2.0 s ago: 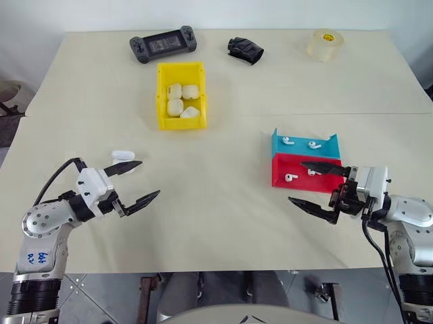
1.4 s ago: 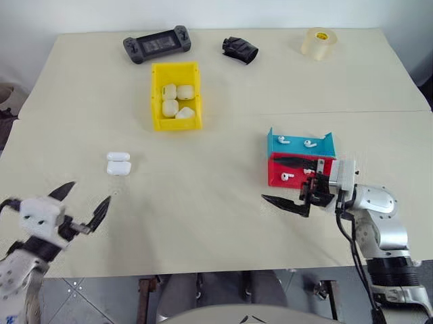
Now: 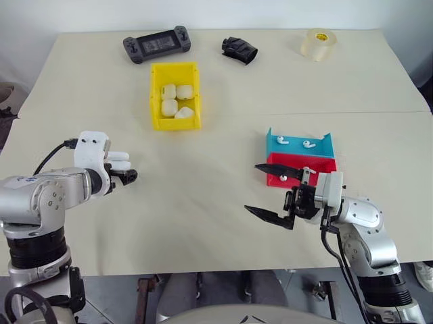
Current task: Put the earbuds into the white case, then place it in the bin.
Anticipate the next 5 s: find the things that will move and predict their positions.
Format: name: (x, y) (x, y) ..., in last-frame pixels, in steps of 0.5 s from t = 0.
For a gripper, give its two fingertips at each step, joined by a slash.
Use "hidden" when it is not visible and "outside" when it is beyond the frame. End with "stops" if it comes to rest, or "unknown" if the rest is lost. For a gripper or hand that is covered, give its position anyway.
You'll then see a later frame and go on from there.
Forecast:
white earbud charging case: (118, 164) (122, 160) (126, 156) (163, 159) (210, 176) (243, 193) (239, 203) (242, 199) stops
left gripper: (108, 165)/(135, 173) (112, 161)/(137, 170) (116, 157)/(139, 167) (159, 156)/(175, 173) (207, 167)/(222, 195) (241, 179)/(254, 215) (239, 187)/(248, 224) (240, 184)/(250, 220) stops
right gripper: (254, 166)/(244, 206) (259, 163)/(248, 202) (265, 159)/(251, 197) (294, 153)/(278, 190) (317, 160)/(300, 196) (319, 169)/(310, 202) (293, 161)/(290, 193) (286, 164)/(287, 188) (283, 166)/(286, 186) (282, 167)/(284, 181) (281, 167)/(284, 180)

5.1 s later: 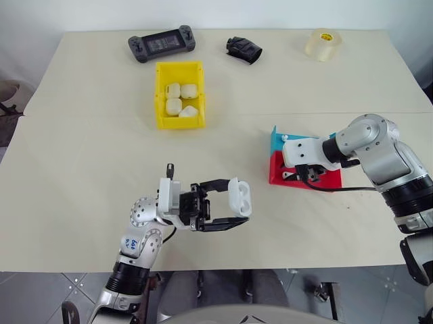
white earbud charging case: (239, 198) (239, 198) (237, 197) (240, 189) (246, 175) (247, 168) (248, 168) (247, 166) (244, 163) (247, 165) (245, 159)
white earbud: (288, 175) (289, 174) (290, 173) (284, 162) (269, 142) (255, 148) (257, 154) (255, 155) (249, 150) (254, 154) (257, 153)
left gripper: (238, 183)/(249, 219) (237, 182)/(248, 218) (236, 182)/(247, 218) (238, 174)/(249, 210) (244, 163)/(256, 199) (245, 157)/(257, 191) (246, 158)/(258, 191) (245, 158)/(257, 189) (241, 156)/(254, 185) (244, 158)/(256, 187) (242, 153)/(255, 181)
right gripper: (281, 167)/(283, 180) (282, 167)/(284, 179) (285, 167)/(286, 178) (281, 155)/(278, 166) (271, 132)/(263, 142) (258, 138)/(249, 149) (259, 144)/(251, 155) (257, 145)/(249, 157) (251, 139)/(243, 151) (256, 144)/(248, 156) (255, 155)/(250, 165)

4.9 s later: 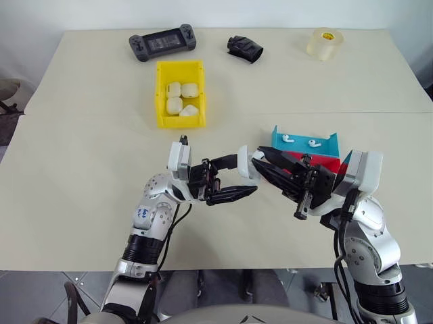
white earbud charging case: (249, 165) (234, 150) (227, 160) (228, 178) (237, 193) (237, 196) (240, 195) (241, 195) (241, 191) (242, 188) (243, 186)
white earbud: (257, 157) (267, 120) (293, 53) stops
left gripper: (247, 159)/(258, 188) (231, 145)/(246, 172) (225, 154)/(239, 182) (225, 169)/(239, 199) (235, 180)/(248, 217) (235, 182)/(247, 220) (237, 181)/(250, 219) (238, 180)/(250, 218) (238, 178)/(251, 215) (239, 176)/(253, 212) (239, 174)/(254, 211)
right gripper: (258, 147)/(251, 159) (255, 167)/(252, 174) (268, 157)/(265, 165) (315, 161)/(305, 196) (315, 159)/(309, 189) (311, 163)/(306, 185) (312, 165)/(310, 182) (314, 166)/(317, 182) (309, 164)/(315, 180) (311, 169)/(315, 180) (311, 169)/(314, 178)

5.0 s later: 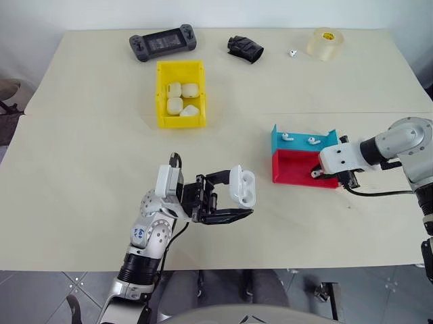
white earbud charging case: (243, 186) (239, 180) (236, 163) (237, 164) (236, 161) (237, 160) (242, 162) (242, 160) (240, 159) (238, 158) (236, 160)
white earbud: (317, 173) (287, 148) (279, 115) (247, 128) (245, 138) (248, 144) (253, 151) (258, 150) (252, 148) (247, 146) (243, 147)
left gripper: (239, 174)/(254, 211) (235, 169)/(250, 204) (232, 156)/(248, 188) (233, 157)/(248, 189) (233, 154)/(248, 185) (234, 154)/(248, 184) (239, 156)/(251, 186) (239, 155)/(252, 184) (237, 154)/(250, 183) (235, 153)/(249, 183) (233, 153)/(247, 187)
right gripper: (311, 169)/(314, 178) (284, 142)/(281, 153) (278, 109)/(271, 117) (246, 120)/(238, 130) (245, 130)/(237, 140) (248, 135)/(241, 146) (253, 142)/(246, 153) (258, 141)/(251, 151) (259, 137)/(250, 153) (261, 132)/(250, 155) (277, 132)/(262, 163)

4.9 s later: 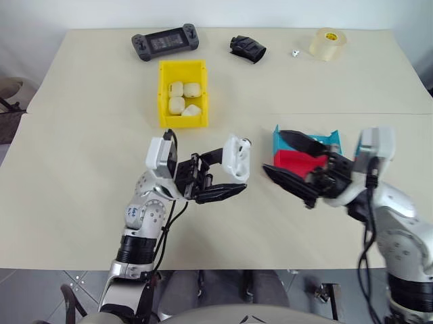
white earbud charging case: (236, 159) (236, 164) (235, 169) (235, 171) (235, 168) (235, 169) (235, 168) (233, 166) (225, 173) (224, 181) (229, 180)
white earbud: (244, 146) (243, 152) (242, 157) (242, 158) (242, 155) (242, 156) (240, 157) (238, 160) (230, 166) (230, 173) (234, 173)
left gripper: (233, 153)/(247, 186) (232, 157)/(246, 190) (232, 161)/(245, 195) (231, 162)/(245, 196) (232, 160)/(246, 193) (233, 161)/(245, 193) (232, 160)/(244, 192) (230, 159)/(243, 189) (222, 163)/(235, 196) (221, 170)/(235, 205) (225, 169)/(240, 204)
right gripper: (279, 132)/(262, 165) (269, 136)/(258, 159) (260, 140)/(254, 153) (252, 148)/(250, 152) (257, 149)/(255, 153) (251, 146)/(249, 151) (251, 151)/(249, 155) (254, 159)/(252, 163) (318, 166)/(304, 186) (338, 132)/(320, 158) (326, 120)/(313, 146)

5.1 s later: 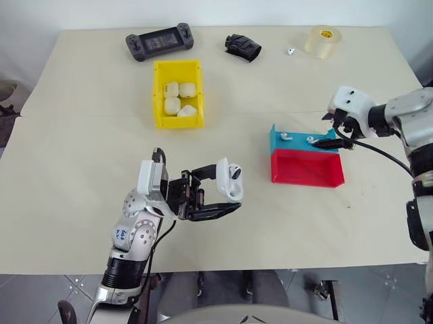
white earbud charging case: (230, 180) (229, 174) (226, 178) (225, 180) (225, 178) (223, 174) (222, 152) (225, 146) (227, 146) (226, 146) (223, 146)
white earbud: (235, 172) (233, 167) (230, 170) (229, 171) (229, 170) (227, 167) (225, 144) (229, 139) stops
white earbud: (313, 141) (311, 142) (310, 142) (309, 141) (309, 140) (302, 113) (267, 116) (242, 131) (231, 142) (234, 145) (230, 153)
left gripper: (226, 169)/(242, 204) (225, 164)/(242, 197) (222, 167)/(239, 200) (221, 169)/(237, 202) (221, 168)/(237, 201) (219, 165)/(235, 197) (217, 146)/(236, 174) (221, 141)/(238, 167) (223, 141)/(240, 167) (223, 140)/(239, 166) (220, 141)/(236, 167)
right gripper: (322, 119)/(311, 144) (313, 124)/(303, 149) (313, 130)/(306, 147) (309, 134)/(306, 146) (308, 136)/(306, 144) (300, 109)/(298, 118) (268, 111)/(260, 122) (244, 125)/(236, 135) (233, 136)/(227, 146) (236, 140)/(229, 149) (245, 144)/(238, 160)

